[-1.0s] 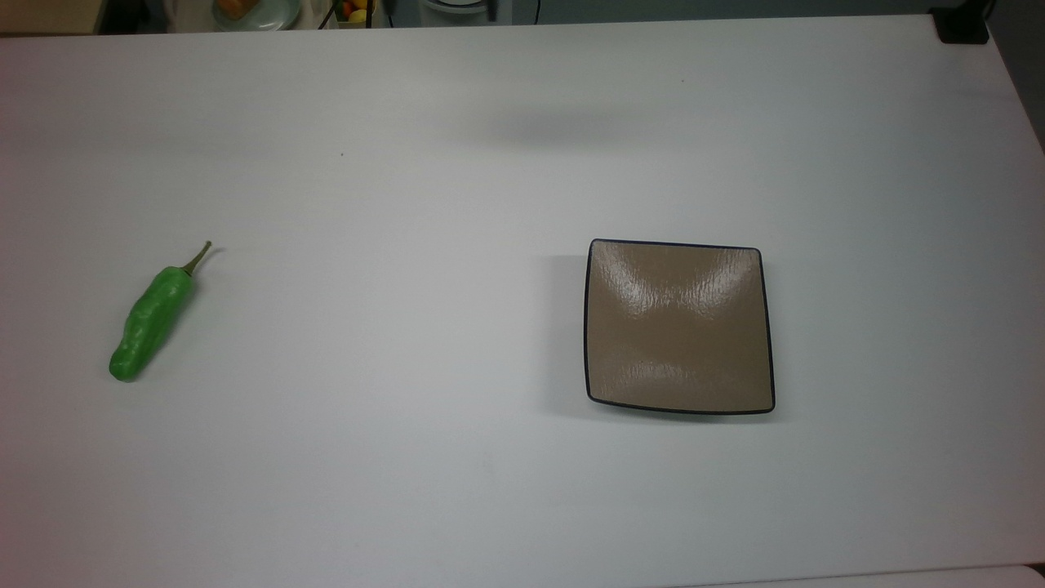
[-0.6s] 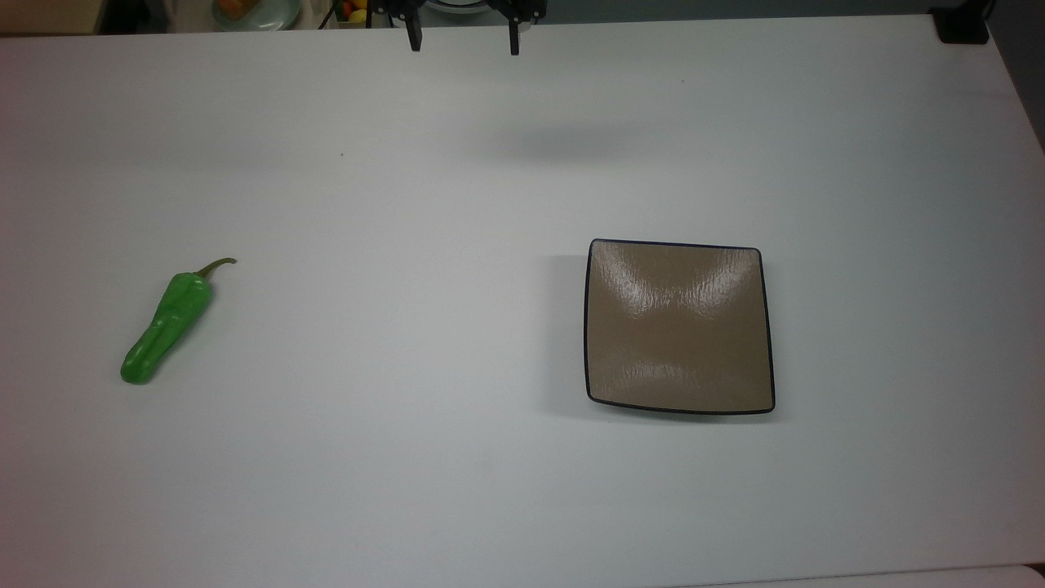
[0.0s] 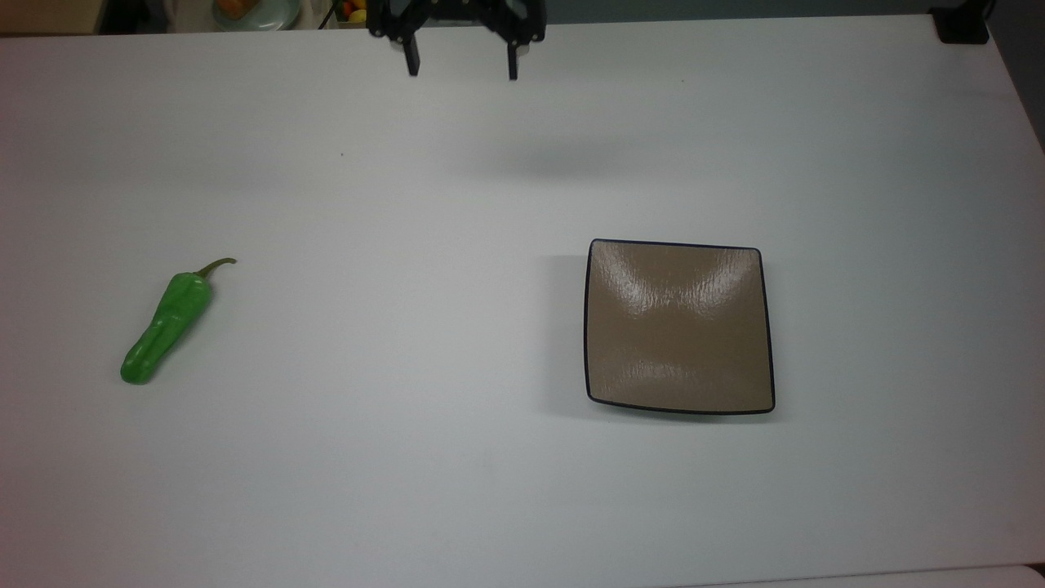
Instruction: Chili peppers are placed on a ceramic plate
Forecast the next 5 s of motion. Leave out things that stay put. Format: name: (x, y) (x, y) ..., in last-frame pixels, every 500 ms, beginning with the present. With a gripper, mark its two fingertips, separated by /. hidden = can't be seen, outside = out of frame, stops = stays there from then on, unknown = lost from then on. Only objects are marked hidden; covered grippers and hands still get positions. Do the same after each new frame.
green chili pepper: (170, 323) (170, 323) (170, 323) (170, 323) (170, 323) (170, 323) (169, 324) (170, 319) (249, 269) (393, 228) (547, 223)
gripper: (416, 73)/(507, 77) (314, 125)/(400, 140) (198, 192)/(273, 220) (149, 241)/(219, 270) (140, 286)/(206, 315) (140, 301)/(204, 329) (159, 315)/(194, 330) (160, 317)/(190, 328) (223, 264)/(257, 273) (392, 216)/(429, 219) (544, 215)/(581, 217)

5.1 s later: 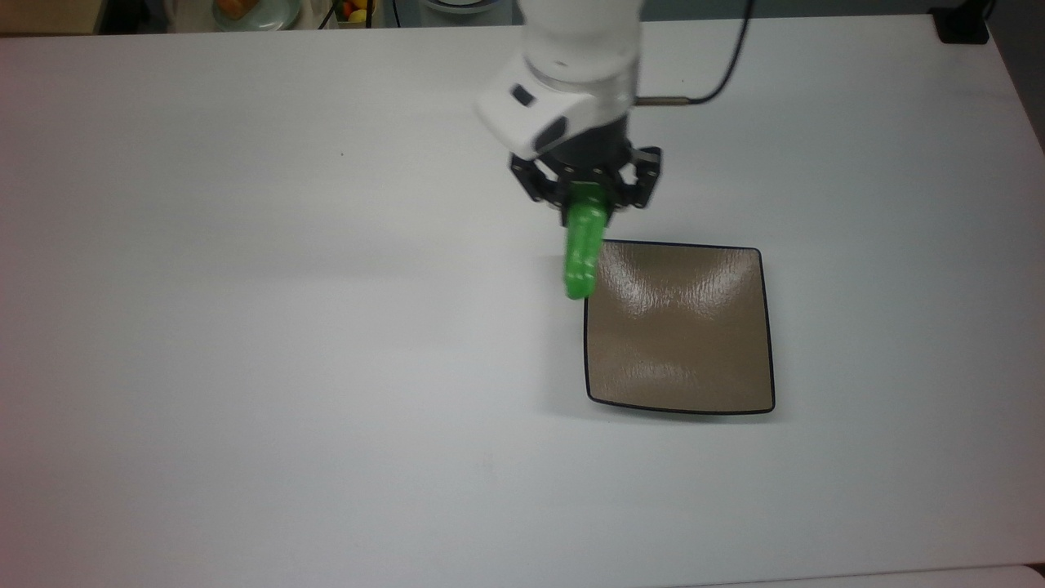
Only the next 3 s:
green chili pepper: (586, 222) (655, 292) (675, 324) (678, 340) (670, 342) (660, 341) (656, 341)
gripper: (570, 223)/(606, 225) (636, 290)/(671, 291) (663, 322)/(696, 321) (660, 339)/(692, 339) (650, 338)/(703, 337) (645, 322)/(726, 320) (558, 155)/(649, 159)

